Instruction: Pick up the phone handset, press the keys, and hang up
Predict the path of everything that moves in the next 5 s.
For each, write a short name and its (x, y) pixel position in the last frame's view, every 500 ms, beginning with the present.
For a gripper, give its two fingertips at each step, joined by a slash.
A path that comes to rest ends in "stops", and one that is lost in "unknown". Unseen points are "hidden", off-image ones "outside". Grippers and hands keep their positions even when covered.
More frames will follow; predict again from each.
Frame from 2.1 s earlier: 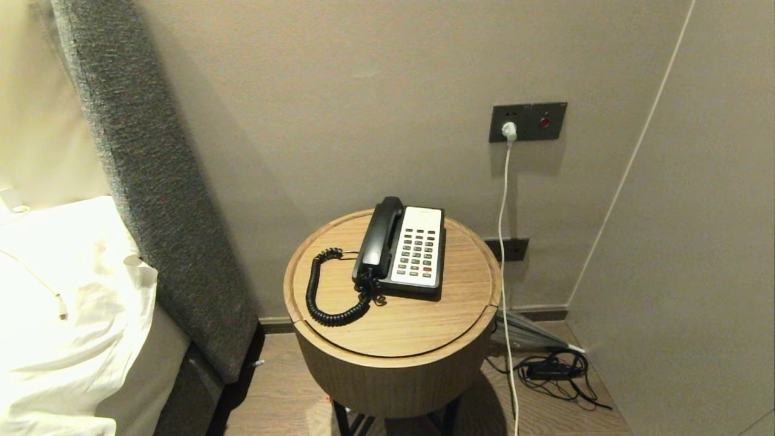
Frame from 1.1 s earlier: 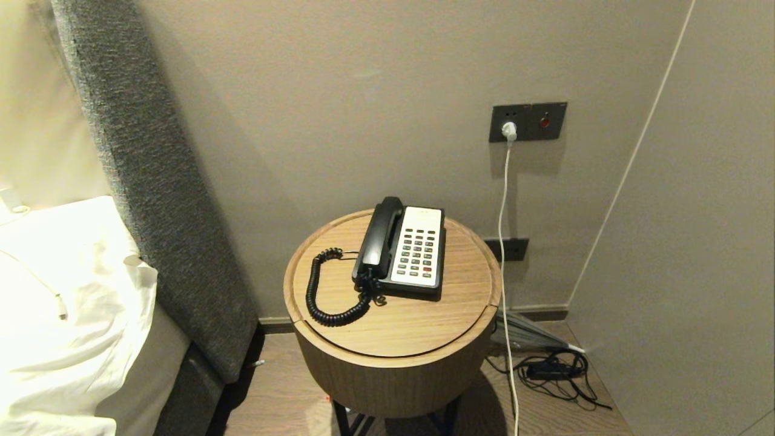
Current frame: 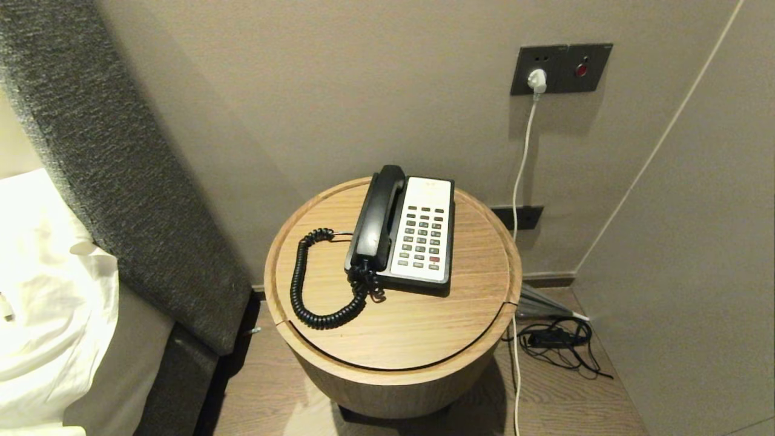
robot's left gripper: outside outside outside outside outside outside outside (230, 92)/(233, 92) (290, 171)/(292, 173) (337, 154)/(340, 156) (388, 172)/(391, 173)

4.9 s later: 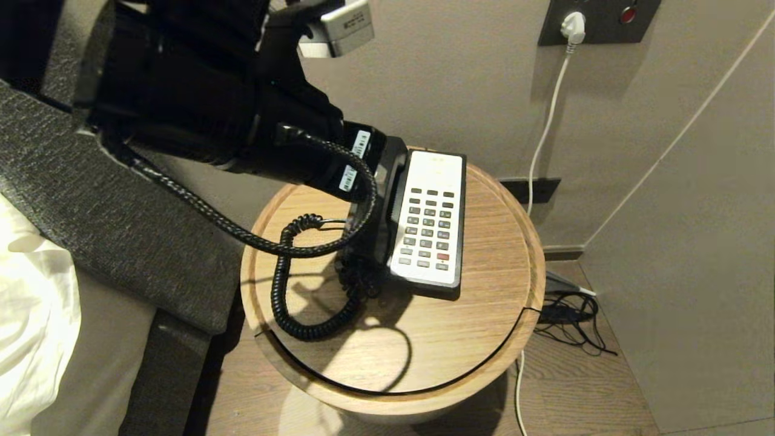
black phone handset: (377, 203) (377, 203) (377, 203) (377, 203) (376, 203) (375, 203) (374, 203) (371, 202) (365, 188) (354, 163) (328, 75)
telephone base with white keypad: (402, 223) (402, 223) (402, 223) (402, 223) (402, 223) (401, 223) (400, 222) (397, 221) (392, 219) (385, 217) (385, 217)
robot's left gripper: (380, 161)/(383, 162) (384, 192)/(387, 193) (355, 179)/(394, 196) (339, 173)/(406, 190) (335, 186)/(408, 200) (330, 188)/(404, 199) (345, 189)/(393, 197) (354, 191)/(383, 196) (338, 182)/(368, 187) (337, 153)/(370, 156) (309, 70)/(347, 55)

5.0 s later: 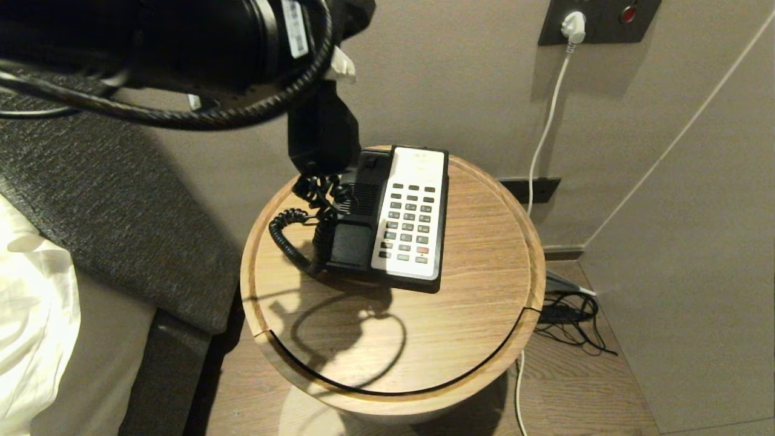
black phone handset: (328, 75) (123, 64) hidden hidden hidden hidden hidden hidden hidden hidden hidden
robot's left gripper: (309, 70)/(347, 55) (171, 32)/outside outside outside outside outside outside outside outside outside outside
robot's right gripper: outside outside outside outside outside outside outside outside outside outside (567, 203)/(568, 204)

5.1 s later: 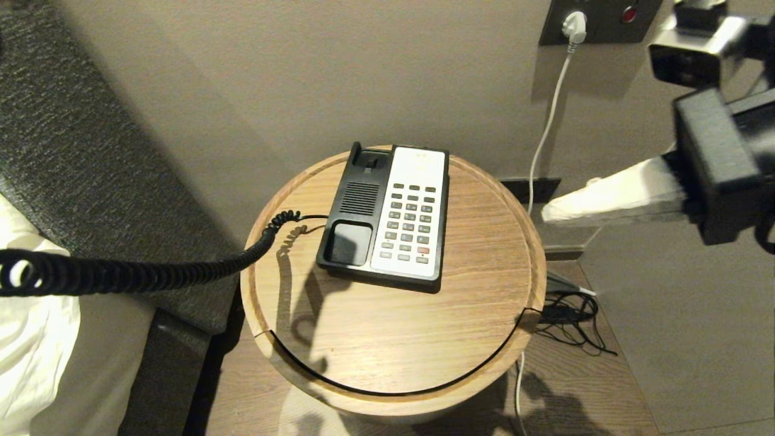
black phone handset: hidden hidden (4, 35) (8, 43) (9, 46) (10, 49) (12, 52) (14, 55) (17, 58) stops
robot's right gripper: (544, 210)/(545, 211) (437, 174)/(439, 174) (387, 209)/(389, 209) (388, 210)/(389, 210) (389, 204)/(390, 204) (392, 210)/(393, 210) (392, 197)/(394, 197) (392, 200)/(393, 201) (390, 211)/(392, 211) (390, 208)/(392, 209) (395, 199)/(396, 200)

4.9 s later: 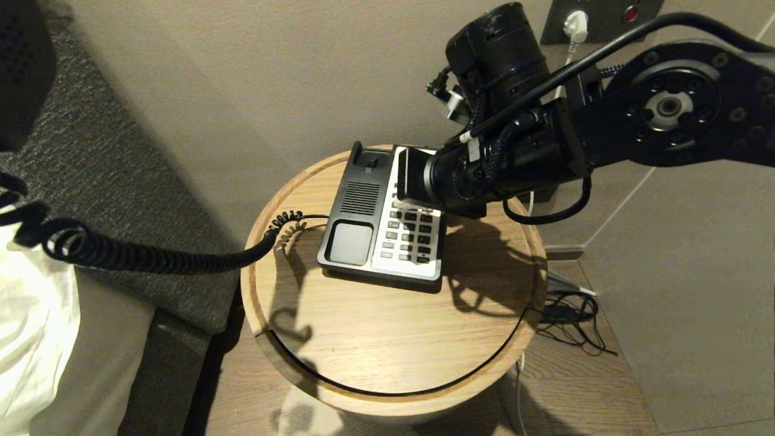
robot's left gripper: outside outside outside outside outside outside (67, 7)/outside stops
robot's right gripper: (394, 200)/(395, 201) (399, 204)/(400, 204) (405, 209)/(407, 209) (409, 212)/(410, 213) (410, 206)/(412, 207) (408, 227)/(410, 227) (403, 228)/(405, 228) (403, 233)/(405, 233) (407, 226)/(408, 226) (425, 236)/(427, 236) (423, 252)/(424, 253)

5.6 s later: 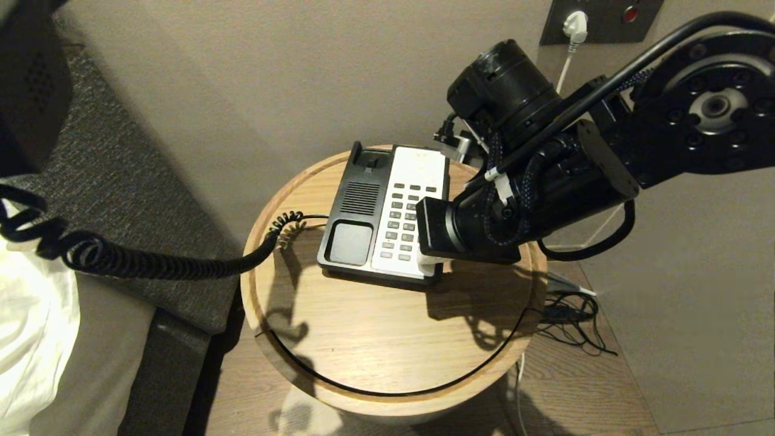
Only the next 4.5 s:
black phone handset: (29, 58) (31, 58) (37, 57) (96, 83) (185, 127) (252, 151) (295, 163) (336, 177) (352, 186) (349, 193)
robot's left gripper: (72, 7)/outside (76, 12)/outside (77, 19)/outside (98, 38)/outside (184, 132)/(201, 104) (238, 148)/(270, 145) (286, 149)/(318, 150) (318, 164)/(349, 168) (335, 174)/(364, 179) (329, 179)/(356, 184)
robot's right gripper: (416, 257)/(418, 257) (415, 259)/(417, 259) (418, 242)/(419, 242) (452, 196)/(454, 197) (670, 60)/(671, 62) outside outside outside outside outside

